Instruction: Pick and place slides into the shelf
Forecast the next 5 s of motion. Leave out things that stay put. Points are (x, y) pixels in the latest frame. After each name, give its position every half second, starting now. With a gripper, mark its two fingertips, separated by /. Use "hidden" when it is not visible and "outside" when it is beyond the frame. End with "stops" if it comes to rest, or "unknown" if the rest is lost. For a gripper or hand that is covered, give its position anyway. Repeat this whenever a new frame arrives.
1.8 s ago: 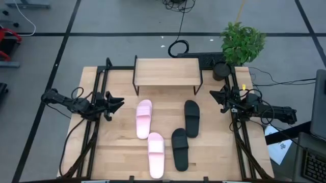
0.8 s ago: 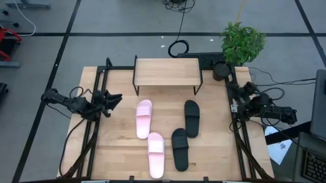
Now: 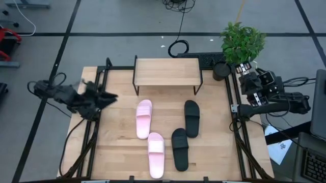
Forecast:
pink slide sandal: (144, 119) (144, 119) (144, 119) (144, 119) (144, 119) (144, 118) (145, 118) (147, 115) (149, 94) (151, 68) (147, 71)
robot's left gripper: (121, 99)/(120, 102) (137, 119)/(139, 122) (140, 116)/(142, 120) (141, 114)/(142, 118) (143, 112)/(143, 116) (143, 112)/(143, 116) (145, 112)/(145, 112) (144, 109)/(144, 109) (150, 78)/(150, 78) (149, 60)/(149, 60) (148, 63)/(148, 63)
robot's right gripper: (246, 78)/(246, 78) (241, 77)/(241, 77) (234, 79)/(234, 79) (231, 81)/(229, 78) (230, 82)/(228, 78) (228, 82)/(226, 79) (226, 83)/(224, 80) (225, 83)/(223, 80) (224, 83)/(222, 80) (223, 83)/(222, 80) (221, 81)/(219, 78)

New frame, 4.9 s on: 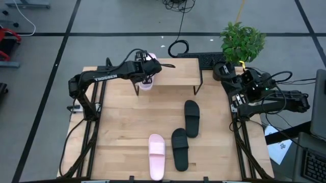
robot's left gripper: (148, 63)/(148, 63) (147, 60)/(147, 60) (143, 57)/(143, 57) (145, 60)/(145, 60) (144, 60)/(144, 60) (144, 60)/(144, 60) (143, 60)/(143, 60) (144, 60)/(144, 60) (144, 62)/(144, 62) stops

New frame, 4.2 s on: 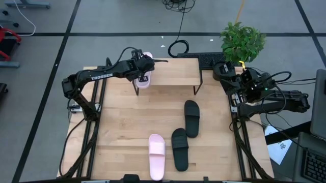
robot's left gripper: (144, 62)/(144, 62) (143, 63)/(143, 63) (143, 63)/(143, 64) (142, 62)/(143, 66) (143, 62)/(143, 66) (139, 66)/(140, 71) (144, 99)/(143, 105) (153, 146)/(153, 152) (152, 155)/(151, 161) (154, 153)/(154, 159) (154, 154)/(154, 160)
robot's right gripper: (220, 79)/(219, 75) (220, 79)/(219, 75) (220, 79)/(219, 75) (220, 79)/(219, 75) (220, 79)/(219, 75) (220, 79)/(219, 75) (220, 79)/(219, 75) (216, 80)/(215, 77) (215, 81)/(214, 78) (214, 82)/(212, 79) (212, 82)/(211, 79)

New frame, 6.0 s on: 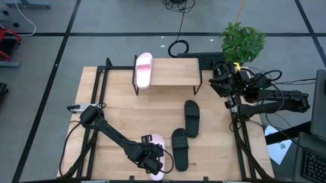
pink slide sandal: (157, 157) (157, 157) (157, 155) (158, 150) (158, 144) (161, 102) (162, 91) (162, 80) (163, 69) stops
robot's left gripper: (154, 150)/(154, 155) (153, 150)/(153, 156) (153, 147)/(154, 153) (154, 147)/(154, 148) (153, 132)/(153, 133) (158, 92)/(158, 92) (164, 57)/(164, 57) (161, 58)/(161, 58) (161, 61)/(161, 61) (160, 62)/(160, 62) (159, 63)/(159, 63)
robot's right gripper: (211, 83)/(209, 80) (211, 83)/(209, 80) (211, 83)/(209, 80) (209, 84)/(208, 81) (213, 82)/(212, 78) (218, 74)/(217, 71) stops

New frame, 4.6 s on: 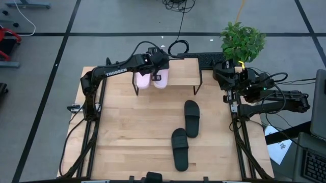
robot's left gripper: (159, 63)/(159, 63) (159, 63)/(159, 63) (158, 63)/(158, 63) (157, 62)/(157, 63) (157, 62)/(157, 65) (157, 63)/(157, 66) (156, 64)/(157, 67) (153, 61)/(153, 64) (142, 76)/(143, 80) (148, 117)/(148, 120) (161, 143)/(161, 146)
robot's right gripper: (216, 73)/(216, 69) (216, 73)/(216, 69) (216, 73)/(216, 69) (216, 73)/(216, 70) (216, 73)/(216, 70) (216, 73)/(216, 70) (216, 73)/(216, 70) (215, 73)/(215, 70) (197, 101)/(196, 98) (197, 128)/(197, 126) (193, 136)/(192, 134)

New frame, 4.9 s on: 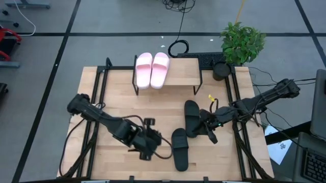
robot's left gripper: (158, 138)/(157, 141) (176, 153)/(176, 157) (180, 162)/(180, 164) (178, 149)/(178, 151) (179, 147)/(179, 149) (170, 145)/(171, 146) (142, 125)/(143, 126) (138, 128)/(139, 129) stops
robot's right gripper: (193, 134)/(192, 132) (205, 149)/(203, 147) (200, 132)/(200, 129) (200, 128)/(200, 125) (200, 128)/(200, 125) (200, 128)/(200, 126) (192, 147)/(190, 145) (184, 152)/(183, 150) (186, 151)/(184, 146) (185, 154)/(183, 147) (183, 150)/(182, 144)

